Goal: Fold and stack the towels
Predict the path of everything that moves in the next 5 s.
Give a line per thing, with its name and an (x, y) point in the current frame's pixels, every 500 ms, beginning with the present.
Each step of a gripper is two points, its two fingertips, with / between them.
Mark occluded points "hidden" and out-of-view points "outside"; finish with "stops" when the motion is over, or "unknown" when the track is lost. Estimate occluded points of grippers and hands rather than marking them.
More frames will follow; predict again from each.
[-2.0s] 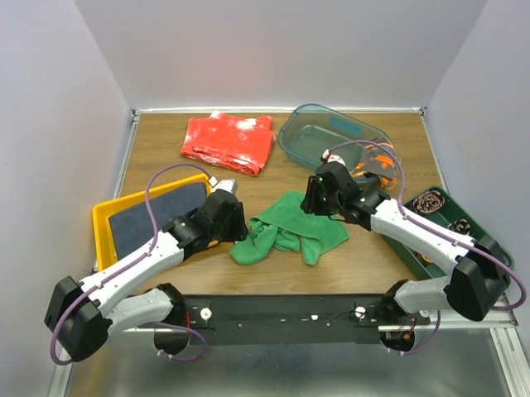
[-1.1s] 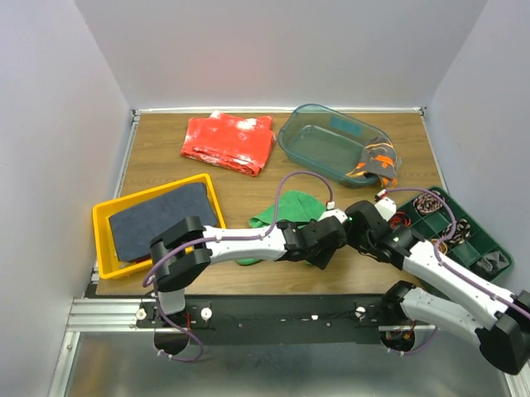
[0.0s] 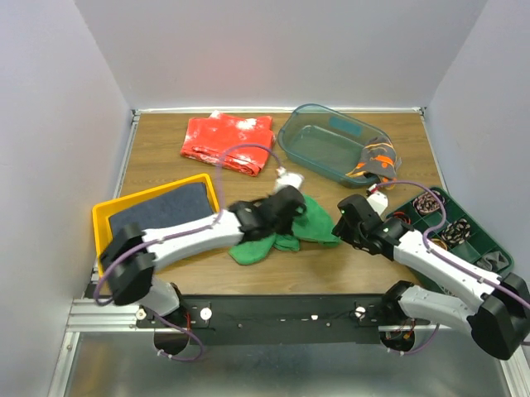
green towel: (285, 227) (279, 227) (279, 227) (281, 214) (288, 180) (302, 132) (302, 177) (292, 185) (287, 186) (286, 209) (284, 232)
robot's left gripper: (288, 222)/(288, 222) (262, 209)/(262, 209) (264, 205)/(264, 205) (262, 202)/(262, 202) (245, 116)/(245, 116) (229, 87)/(229, 87) (228, 133)/(228, 133) (246, 116)/(246, 116) (244, 140)/(244, 140) (262, 219)/(262, 219) (250, 251)/(250, 251)
robot's right gripper: (335, 229)/(347, 235) (313, 231)/(324, 235) (307, 244)/(320, 251) (311, 237)/(311, 237) (353, 122)/(353, 122) (391, 66)/(391, 66) (376, 115)/(376, 115) (330, 111)/(330, 111) (319, 135)/(319, 135) (321, 221)/(321, 221) (315, 256)/(315, 256)

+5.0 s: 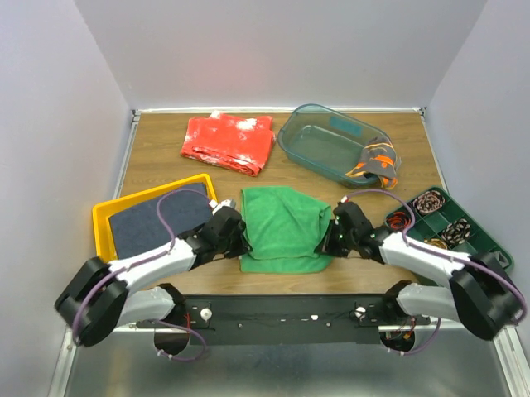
green towel: (284, 231) (285, 242) (285, 244) (285, 244) (285, 244) (285, 238) (287, 213) (280, 211) (280, 229) (282, 238) (282, 241)
robot's left gripper: (251, 248)/(251, 248) (250, 234)/(250, 234) (239, 223)/(239, 223) (238, 223)/(238, 223) (238, 224)/(238, 224) (239, 207)/(239, 207) (242, 141)/(242, 141) (230, 134)/(230, 134) (233, 205)/(233, 205) (242, 248)/(242, 248) (237, 239)/(237, 239)
robot's right gripper: (316, 250)/(316, 250) (308, 223)/(309, 223) (313, 238)/(320, 240) (309, 253)/(313, 254) (307, 255)/(308, 256) (310, 218)/(310, 218) (341, 139)/(341, 139) (332, 130)/(332, 130) (331, 207)/(331, 207) (329, 248)/(329, 248) (333, 231)/(333, 231)

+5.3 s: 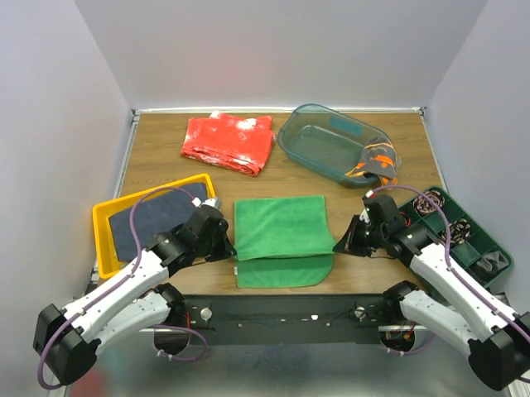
green towel: (282, 242) (282, 244) (283, 245) (282, 245) (282, 246) (282, 246) (281, 245) (281, 242) (281, 237) (282, 225) (283, 214)
robot's left gripper: (235, 252)/(235, 252) (238, 263)/(238, 263) (238, 255)/(238, 255) (234, 269)/(239, 268) (238, 226)/(246, 225) (231, 215)/(239, 215) (230, 209)/(238, 208) (234, 203)/(241, 202) (239, 198)/(243, 197) (242, 196)/(244, 195) (239, 199)/(239, 199)
robot's right gripper: (334, 249)/(334, 249) (334, 257)/(334, 257) (337, 247)/(337, 247) (335, 263)/(339, 265) (327, 232)/(336, 236) (328, 229)/(337, 232) (320, 206)/(328, 208) (319, 199)/(327, 200) (322, 198)/(329, 199) (324, 201)/(326, 201) (325, 194)/(325, 194)

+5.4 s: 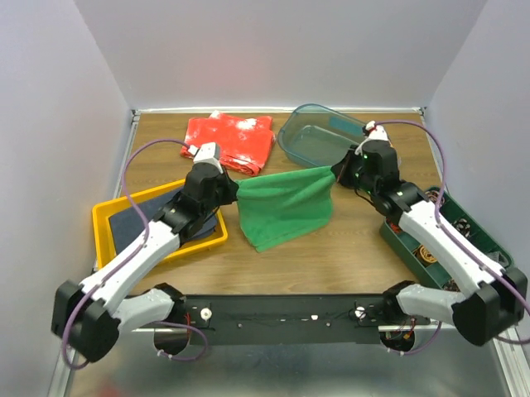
green towel: (284, 205) (287, 207) (283, 207) (275, 206) (280, 202) (281, 209) (282, 217) (282, 220) (285, 228) stops
robot's left gripper: (236, 185)/(236, 185) (230, 183)/(230, 183) (230, 187)/(230, 187) (231, 174)/(231, 174) (233, 190)/(233, 190) (238, 206)/(238, 206) (239, 195)/(239, 195) (237, 187)/(237, 187) (236, 200)/(236, 200) (233, 222)/(247, 221) (239, 225)/(248, 224)
robot's right gripper: (334, 167)/(334, 167) (350, 158)/(350, 158) (335, 168)/(335, 168) (315, 164)/(315, 164) (339, 167)/(339, 167) (348, 183)/(348, 183) (324, 182)/(324, 182) (327, 177)/(327, 177) (330, 189)/(330, 189) (331, 212)/(343, 216) (330, 211)/(341, 215)

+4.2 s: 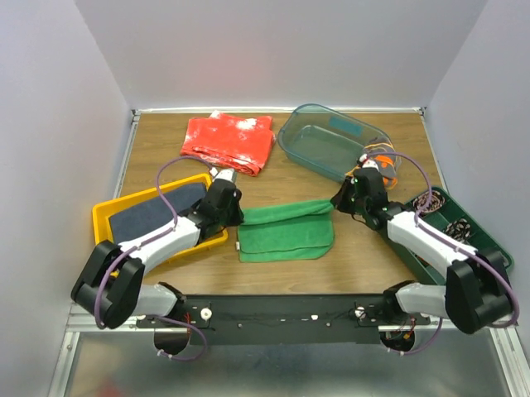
robot's left gripper: (241, 215)/(241, 214) (234, 218)/(245, 217) (237, 230)/(246, 230) (242, 231)/(249, 230) (245, 231)/(245, 231) (238, 234)/(246, 233) (244, 234)/(244, 234) (241, 228)/(241, 228) (236, 233)/(236, 233) (230, 247)/(246, 246) (232, 242)/(252, 241)
robot's right gripper: (333, 200)/(334, 201) (331, 212)/(343, 216) (330, 214)/(340, 217) (331, 221)/(338, 224) (332, 223)/(332, 223) (332, 217)/(332, 217) (331, 218)/(331, 218) (335, 217)/(335, 217) (336, 230)/(336, 230) (330, 244)/(340, 250) (325, 233)/(337, 239)

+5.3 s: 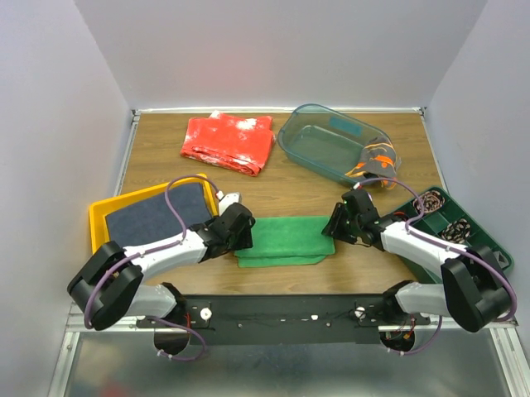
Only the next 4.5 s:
green towel: (284, 241) (287, 242) (287, 243) (284, 244) (282, 240) (266, 214) (216, 198) (188, 209) (177, 217) (170, 221)
robot's left gripper: (234, 240)/(249, 239) (249, 244)/(249, 244) (247, 240)/(247, 240) (245, 243)/(245, 243) (246, 241)/(246, 241) (227, 216)/(227, 216) (171, 202)/(171, 202) (133, 211)/(133, 211) (112, 223)/(125, 215) (129, 210)/(133, 208)
robot's right gripper: (325, 231)/(334, 235) (331, 232)/(331, 232) (330, 226)/(331, 227) (317, 235)/(331, 240) (320, 236)/(320, 236) (303, 199)/(303, 199) (247, 179)/(247, 179) (202, 199)/(202, 199) (193, 202)/(206, 199) (206, 200)/(218, 197)

